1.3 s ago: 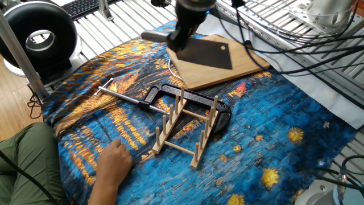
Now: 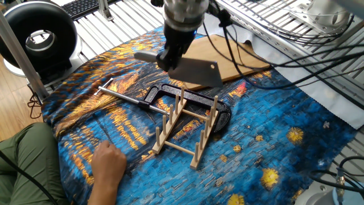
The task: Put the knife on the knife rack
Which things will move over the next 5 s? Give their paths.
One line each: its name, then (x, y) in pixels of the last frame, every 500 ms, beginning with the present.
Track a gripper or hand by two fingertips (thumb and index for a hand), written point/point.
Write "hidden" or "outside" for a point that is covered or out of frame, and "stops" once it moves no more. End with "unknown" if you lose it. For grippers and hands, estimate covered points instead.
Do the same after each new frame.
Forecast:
steel cleaver knife: (185, 69) (184, 74) (183, 77) (183, 81) (184, 83) (192, 83) (200, 85) (198, 92) (197, 99) (196, 102) (196, 106)
gripper: (171, 70)/(172, 69) (172, 75)/(172, 75) (170, 78)/(170, 78) (170, 82)/(170, 81) (171, 83)/(171, 83) (181, 82)/(181, 82) (187, 86)/(187, 86) (185, 93)/(185, 93) (184, 98)/(184, 98) (183, 101)/(183, 100) (182, 109)/(190, 99)

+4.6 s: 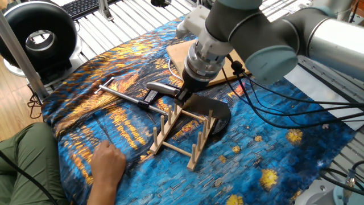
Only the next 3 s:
steel cleaver knife: (196, 102) (196, 107) stops
human hand: (93, 154)/(105, 142) (93, 154)/(105, 142) (93, 154)/(105, 142) (93, 154)/(105, 142) (91, 155)/(102, 143) (87, 158)/(99, 145) (88, 161)/(100, 144)
gripper: (183, 101)/(183, 101) (181, 109)/(190, 99) (184, 109)/(193, 98) (189, 96)/(198, 86) (187, 73)/(196, 64) (192, 54)/(200, 47) (196, 52)/(205, 47)

